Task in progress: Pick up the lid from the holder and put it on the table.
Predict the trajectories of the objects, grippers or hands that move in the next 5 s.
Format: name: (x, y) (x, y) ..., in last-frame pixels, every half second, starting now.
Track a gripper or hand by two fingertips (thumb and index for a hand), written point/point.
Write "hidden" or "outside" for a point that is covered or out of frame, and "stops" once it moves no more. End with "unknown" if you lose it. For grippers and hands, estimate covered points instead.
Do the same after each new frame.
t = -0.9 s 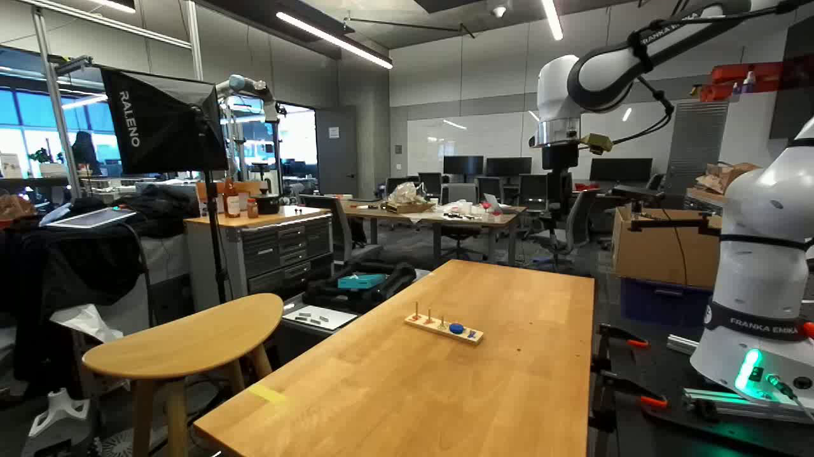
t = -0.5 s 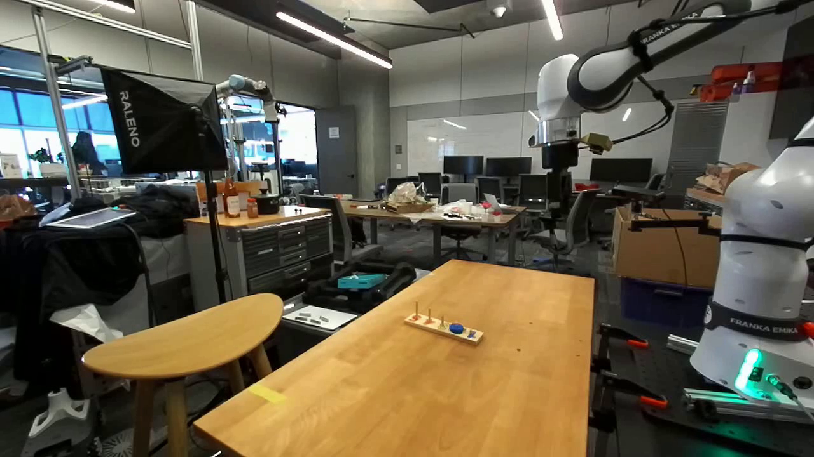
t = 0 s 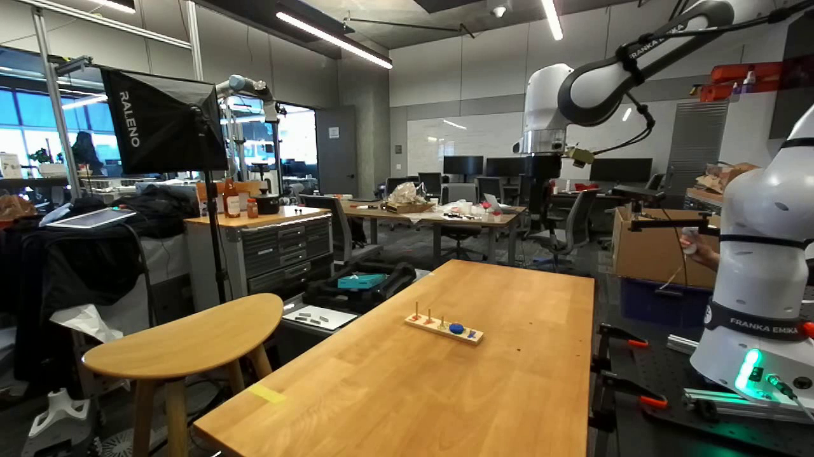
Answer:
blue round lid: (457, 329) (457, 329) (457, 329) (457, 329) (457, 329) (457, 329) (457, 329) (455, 329) (453, 330) (453, 330) (446, 308)
white handheld controller: (688, 237) (668, 248) (656, 263) (645, 264) (641, 266) (640, 271) (640, 269) (640, 269) (641, 269) (651, 252) (669, 255)
human hand: (691, 234)/(680, 240) (665, 248)/(654, 252) (653, 261)/(642, 265) (643, 261)/(631, 266) (639, 265)/(627, 270) (637, 270)/(626, 275) (637, 268)/(626, 273) (638, 267)/(626, 272) (639, 267)/(627, 272) (648, 251)/(637, 256) (666, 252)/(655, 258)
gripper: (542, 223)/(536, 229) (494, 246)/(487, 255) (482, 284)/(475, 295) (475, 306)/(468, 320) (461, 311)/(452, 325) (459, 315)/(450, 329) (462, 325)/(454, 337) (457, 326)/(451, 334) (456, 324)/(449, 335) (455, 328)/(450, 334) (447, 305)/(442, 310)

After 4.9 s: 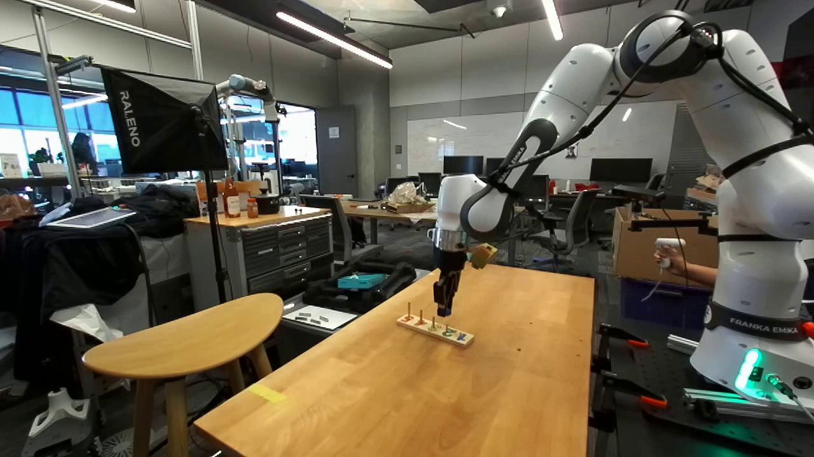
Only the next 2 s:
blue round lid: (444, 311) (461, 288) (474, 302) (483, 314) (483, 314)
white handheld controller: (669, 250) (667, 286) (677, 260) (684, 240) hidden
human hand: (666, 248)/(655, 253) (664, 284)/(654, 291) (677, 255)/(666, 261) (686, 232)/(675, 239) outside
gripper: (447, 310)/(442, 316) (463, 286)/(458, 291) (485, 303)/(480, 309) (476, 287)/(466, 299) (485, 232)/(475, 240)

